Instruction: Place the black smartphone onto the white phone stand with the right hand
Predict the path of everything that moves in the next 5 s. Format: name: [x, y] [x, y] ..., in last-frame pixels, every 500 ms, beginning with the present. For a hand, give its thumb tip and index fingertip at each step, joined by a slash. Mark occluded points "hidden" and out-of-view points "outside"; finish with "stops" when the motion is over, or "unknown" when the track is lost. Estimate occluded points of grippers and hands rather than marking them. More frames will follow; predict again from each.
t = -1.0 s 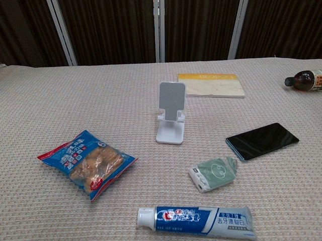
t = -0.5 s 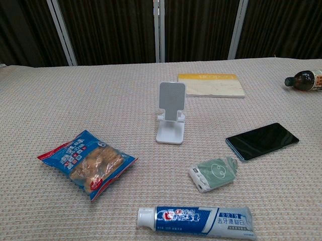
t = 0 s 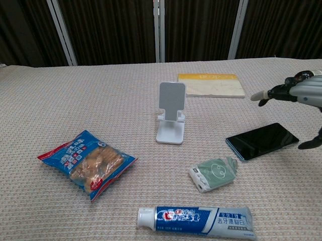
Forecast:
black smartphone: [262, 141] [262, 141] [262, 141] [261, 128] [243, 76] [188, 59] [176, 75] [178, 78] [177, 84] [175, 86] [174, 86]
right robot hand: [299, 147]/[252, 98] [277, 154]/[234, 122] [272, 156]/[236, 131] [270, 143]/[237, 118] [254, 90]/[215, 69] [198, 70]/[161, 68] [189, 93]/[151, 96] [190, 95]/[152, 99] [189, 103]/[152, 107] [192, 103]/[149, 105] [229, 89]/[181, 67]

